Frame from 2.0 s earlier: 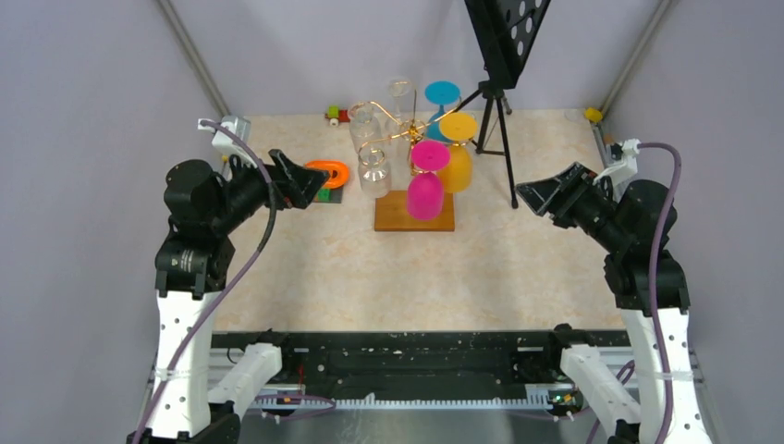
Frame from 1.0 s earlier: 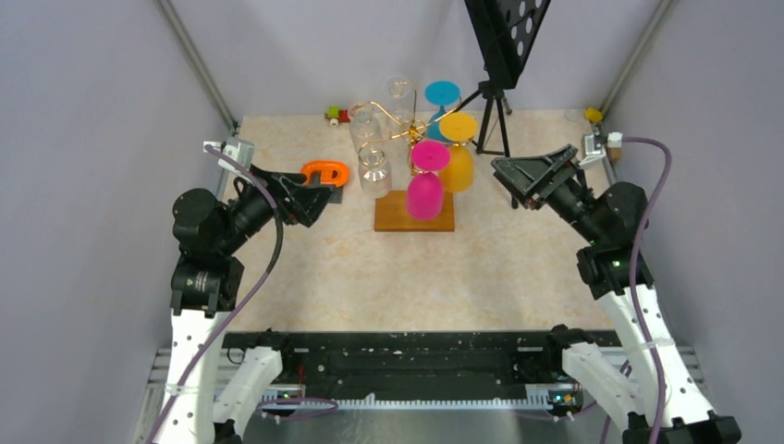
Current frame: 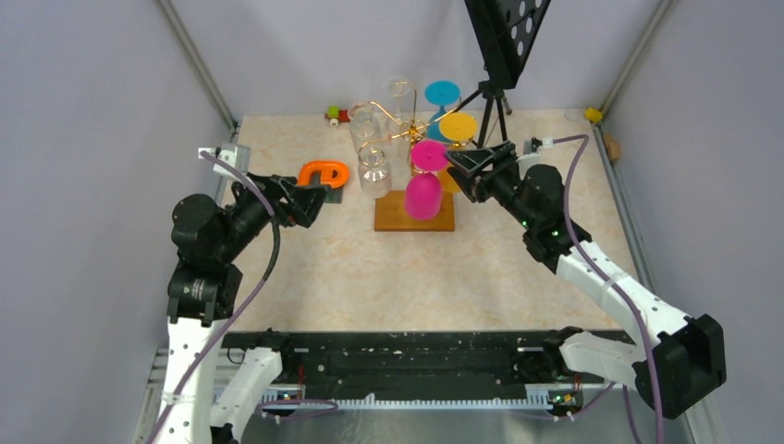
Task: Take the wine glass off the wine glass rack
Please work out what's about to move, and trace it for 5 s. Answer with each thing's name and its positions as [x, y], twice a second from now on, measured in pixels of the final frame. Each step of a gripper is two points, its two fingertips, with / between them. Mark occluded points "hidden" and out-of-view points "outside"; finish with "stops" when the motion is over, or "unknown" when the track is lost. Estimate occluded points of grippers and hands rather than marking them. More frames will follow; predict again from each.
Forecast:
pink wine glass: [425, 184] [420, 182] [423, 182] [426, 181] [422, 188] [417, 186] [423, 176] [440, 172] [458, 206] [474, 218] [471, 194]
robot's left gripper: [298, 176]/[329, 183] [295, 177]/[327, 181] [294, 178]/[326, 183] [288, 179]/[321, 180] [285, 179]/[319, 179] [282, 178]/[317, 177] [282, 178]/[316, 177] [289, 179]/[322, 181] [327, 180]/[350, 195] [412, 202]/[424, 214] [432, 191]/[432, 183]
robot's right gripper: [447, 153]/[449, 167] [441, 153]/[442, 164] [439, 150]/[440, 155] [442, 149]/[442, 149] [437, 157]/[437, 157] [429, 154]/[429, 154] [434, 145]/[434, 145] [457, 138]/[457, 138] [480, 171]/[480, 171] [510, 193]/[510, 193] [514, 169]/[514, 169]

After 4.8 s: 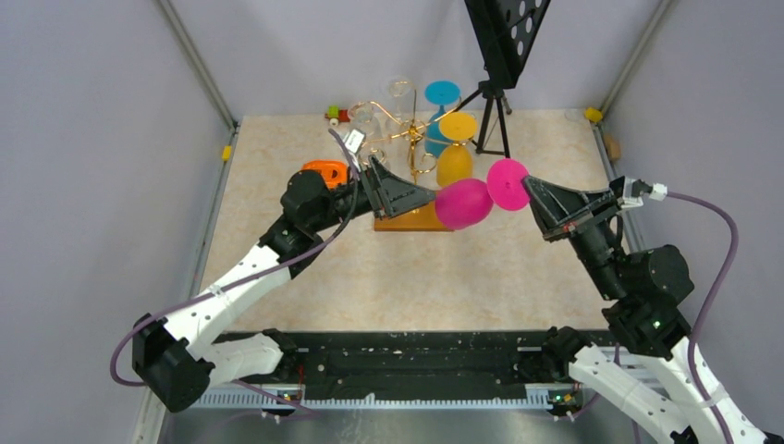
pink wine glass: [477, 197] [458, 185] [419, 156] [379, 126] [255, 130] [263, 190] [270, 219] [271, 226] stops
robot's left gripper: [428, 198]/[435, 193] [432, 184]/[426, 178] [418, 178]/[418, 178] [402, 151]/[402, 151] [269, 139]/[269, 139] [278, 198]/[278, 198] [286, 212]/[286, 212] [278, 215]/[284, 212] [258, 194]/[291, 180] [294, 156]/[321, 151] [303, 163]/[328, 160]
robot's right gripper: [522, 177]/[522, 177] [513, 166]/[513, 166] [511, 170]/[511, 170] [522, 168]/[514, 187] [533, 171]/[536, 190] [536, 176]/[546, 193] [553, 179]/[564, 197] [542, 177]/[556, 195] [518, 176]/[533, 193] [462, 151]/[480, 166] [472, 119]/[485, 136]

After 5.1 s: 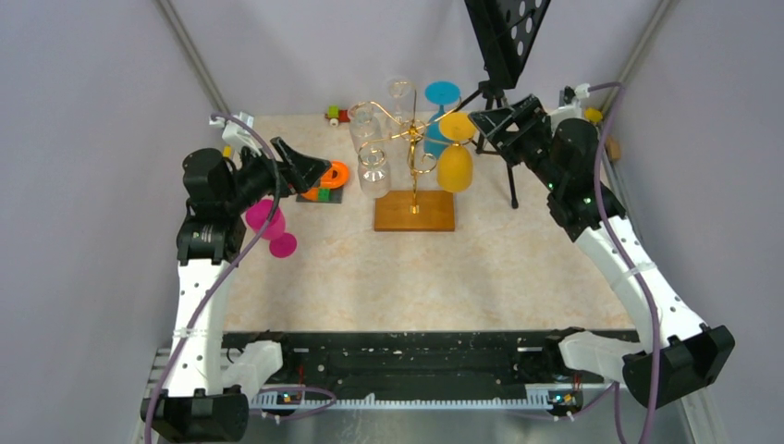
yellow wine glass: [456, 156] [456, 156] [456, 155] [460, 152] [457, 148] [469, 150] [462, 155] [460, 150] [457, 143] [467, 142] [494, 151]
robot's left gripper: [303, 164]/[328, 161] [305, 164]/[330, 161] [308, 166]/[331, 163] [308, 166]/[331, 163] [308, 166]/[331, 164] [308, 166]/[331, 164] [308, 166]/[331, 164] [306, 169]/[330, 166] [305, 169]/[330, 166] [305, 169]/[330, 167] [317, 169]/[339, 173]
robot's right gripper: [473, 114]/[486, 130] [474, 117]/[481, 127] [471, 118]/[475, 124] [468, 117]/[471, 122] [467, 122]/[467, 122] [483, 122]/[483, 122] [476, 128]/[476, 128] [464, 127]/[464, 127] [462, 117]/[462, 117] [475, 113]/[475, 113] [514, 119]/[514, 119]

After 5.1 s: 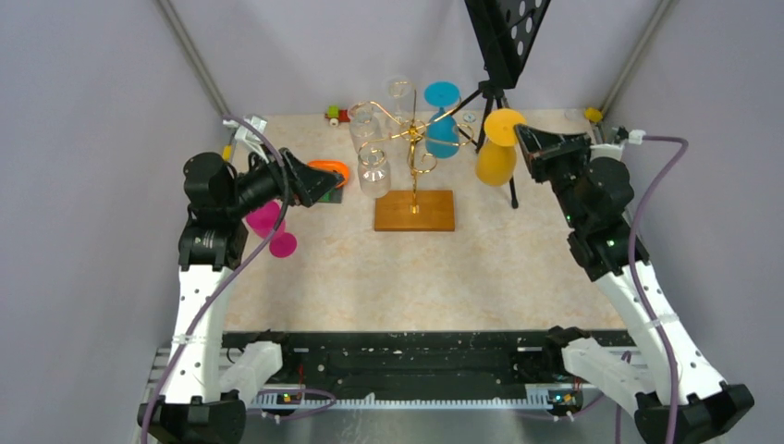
yellow wine glass: [499, 152] [491, 194] [489, 187] [477, 189] [465, 198] [448, 198] [411, 210] [369, 240] [332, 235] [316, 234] [309, 236]
robot's left gripper: [323, 169]/[343, 175] [380, 193]/[393, 198] [412, 201]/[409, 193] [434, 201]/[426, 193] [433, 202]/[428, 202] [428, 203]/[428, 203] [403, 220]/[403, 220] [369, 261]/[369, 261] [348, 248]/[348, 248] [331, 245]/[331, 245] [324, 237]/[324, 237]
robot's right gripper: [518, 127]/[518, 127] [523, 180]/[523, 180] [539, 179]/[539, 179] [532, 178]/[532, 178] [524, 180]/[524, 180] [517, 175]/[501, 186] [540, 180]/[541, 198] [530, 189]/[534, 207] [526, 190]/[529, 207] [520, 194]/[523, 210] [515, 194]/[518, 210]

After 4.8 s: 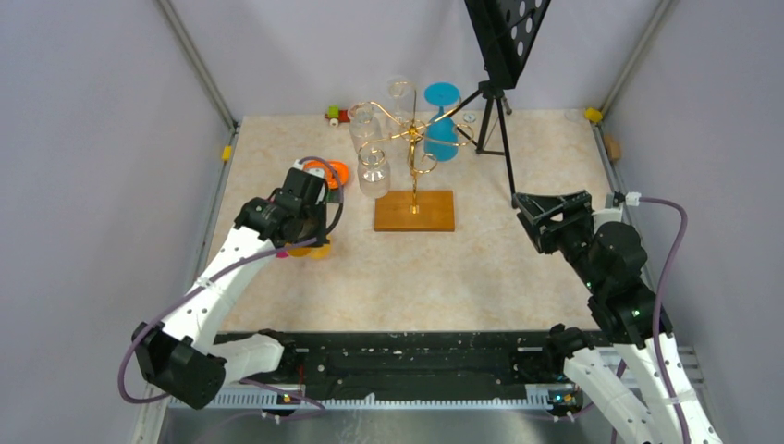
robot's left gripper: [321, 240]/[321, 240] [326, 239]/[328, 239] [313, 222]/[332, 221] [316, 182]/[342, 179] [347, 161]/[365, 149] [355, 157]/[365, 147] [363, 159]/[368, 153] [366, 158]/[368, 155] [367, 153]/[368, 148] [371, 152]/[372, 148] [375, 151]/[375, 151]

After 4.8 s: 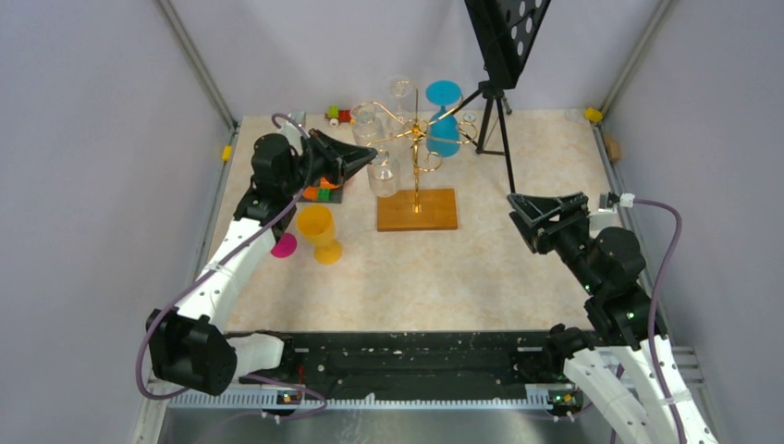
clear wine glass: [382, 172] [375, 165] [369, 158] [371, 150] [378, 152] [386, 155] [397, 164] [395, 179] [400, 196] [408, 203] [408, 204]
robot's left gripper: [376, 151]/[376, 151] [372, 150]/[372, 150] [363, 148]/[363, 148] [362, 139]/[362, 139] [373, 136]/[373, 136] [382, 142]/[382, 142] [394, 152]/[394, 152] [389, 161]/[389, 161] [384, 179]/[384, 179] [381, 182]/[381, 182] [374, 180]/[374, 180]
robot's right gripper: [510, 195]/[511, 210] [510, 195]/[511, 210] [510, 196]/[511, 211] [511, 195]/[512, 210] [511, 194]/[512, 212] [511, 193]/[511, 212] [508, 194]/[509, 213] [503, 197]/[503, 217] [451, 216]/[449, 228] [441, 219]/[428, 212] [434, 219]/[426, 212]

